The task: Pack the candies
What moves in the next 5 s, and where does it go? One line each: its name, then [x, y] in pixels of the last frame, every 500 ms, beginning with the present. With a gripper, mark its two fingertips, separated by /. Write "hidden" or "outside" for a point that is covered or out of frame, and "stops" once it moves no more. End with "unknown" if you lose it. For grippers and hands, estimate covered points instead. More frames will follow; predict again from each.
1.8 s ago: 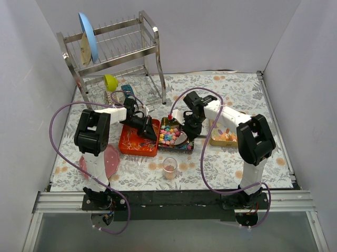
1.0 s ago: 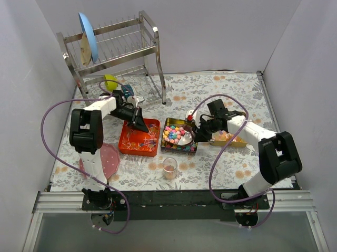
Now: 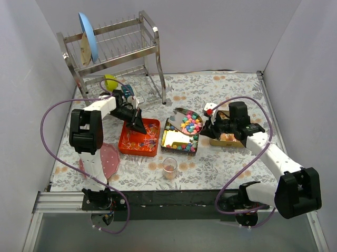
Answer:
metal scoop: [190, 123] [189, 134] [189, 145] [189, 150] [188, 152] stops
portion of colorful star candies: [191, 124] [192, 135] [193, 146] [193, 151] [191, 153] [189, 154] [188, 156] [185, 158] [182, 161] [180, 162] [175, 165]
robot's left gripper: [146, 133]/[147, 133] [143, 129]/[145, 129] [136, 126]/[144, 127] [132, 128]/[144, 130] [131, 127]/[143, 128] stops
robot's right gripper: [200, 131]/[202, 129] [204, 134]/[205, 131] [207, 148]/[206, 144] [206, 149]/[205, 145] [206, 149]/[205, 145] [206, 147]/[205, 144] stops

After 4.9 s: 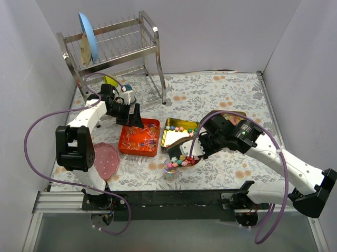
metal scoop: [186, 151] [187, 151] [189, 149] [207, 123] [246, 108] [253, 107] [249, 110] stops
portion of colorful star candies: [176, 164] [173, 167] [171, 170] stops
robot's left gripper: [132, 126]/[144, 127] [133, 126]/[144, 127] [134, 125]/[145, 126] [137, 120]/[147, 120] [136, 117]/[147, 116] [129, 118]/[143, 119] [125, 118]/[140, 119] [124, 125]/[137, 132] [122, 147]/[131, 159] [120, 155]/[128, 169] [124, 157]/[132, 172]
robot's right gripper: [204, 146]/[203, 143] [205, 146]/[204, 143] [207, 145]/[205, 141] [225, 125]/[226, 122] [254, 118]/[258, 117] [258, 117]/[261, 117] [253, 120]/[257, 120] [242, 109]/[258, 106] [213, 108]/[225, 99] [213, 111]/[225, 102] [212, 111]/[224, 102]

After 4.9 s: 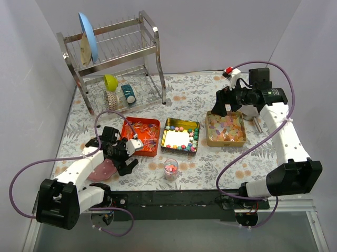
clear jar lid: hidden hidden hidden [136, 152] [158, 155] [170, 163] [171, 165] [171, 165] [171, 165] [171, 165] [173, 163]
robot's left gripper: [124, 157]/[131, 172] [129, 156]/[136, 170] [130, 158]/[136, 169] [134, 147]/[140, 158] [159, 146]/[162, 158] [169, 157]/[170, 169] [170, 159]/[172, 172] [171, 158]/[173, 173] [161, 156]/[166, 175] [160, 158]/[167, 175] [167, 158]/[176, 174]
robot's right gripper: [212, 111]/[225, 102] [212, 110]/[224, 102] [212, 110]/[224, 102] [212, 112]/[224, 103] [221, 115]/[236, 107] [220, 112]/[235, 105] [219, 113]/[234, 105] [219, 114]/[234, 106] [218, 114]/[234, 107] [219, 110]/[234, 101] [219, 109]/[233, 100]

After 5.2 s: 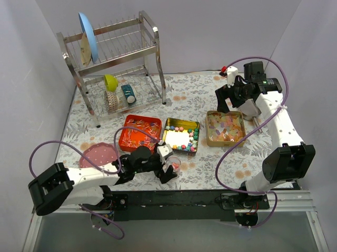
robot's left gripper: [169, 159]/[178, 174] [168, 161]/[175, 178] [172, 161]/[178, 178] [175, 164]/[178, 176] [174, 162]/[177, 174] [174, 160]/[177, 172] stops
robot's right gripper: [218, 110]/[232, 101] [212, 119]/[222, 108] [192, 151]/[189, 134] [183, 166]/[175, 149] [181, 169]/[172, 153] [195, 174]/[186, 159] [186, 158]/[177, 144] [185, 167]/[174, 153] [202, 171]/[192, 157] [183, 159]/[174, 145] [183, 165]/[171, 153]

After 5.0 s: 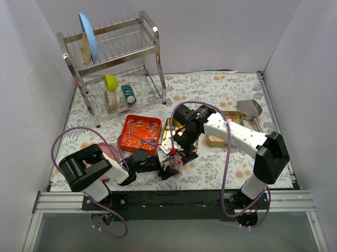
clear plastic jar: [175, 163] [178, 162] [178, 162] [177, 162] [176, 161] [177, 160] [178, 159] [181, 160] [185, 163] stops
clear jar lid: [176, 159] [180, 157] [180, 157] [180, 157] hidden hidden [179, 155] [183, 157] [186, 159] stops
portion of colorful star candies: [175, 163] [178, 162] [178, 162] [177, 162] [176, 162] [177, 161] [178, 159] [182, 160] [185, 162] stops
robot's left gripper: [175, 159]/[179, 171] [178, 160]/[181, 171] [177, 159]/[180, 171] [177, 159]/[181, 170] [177, 157]/[181, 168] [176, 155]/[180, 166] [176, 155]/[180, 165] [181, 158]/[185, 169] [183, 158]/[187, 170] stops
robot's right gripper: [183, 165]/[171, 153] [192, 166]/[181, 152] [187, 166]/[179, 154] [183, 165]/[177, 153] [181, 165]/[180, 150] [185, 165]/[186, 148] [191, 151]/[193, 139] [182, 153]/[181, 146] [180, 157]/[179, 153] [183, 155]/[182, 151] [185, 158]/[185, 154]

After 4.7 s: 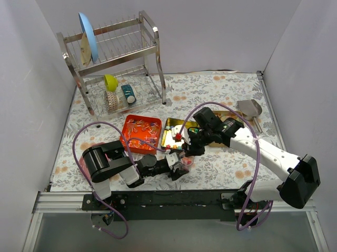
robot's right gripper: [185, 155]/[185, 152] [185, 159]/[184, 156] [188, 156]/[187, 153] [189, 156]/[189, 154] [191, 156]/[190, 154] [196, 155]/[195, 139] [196, 162]/[189, 145] [192, 165]/[184, 150] [190, 163]/[185, 151] [189, 164]/[186, 151] [189, 164]/[188, 151]

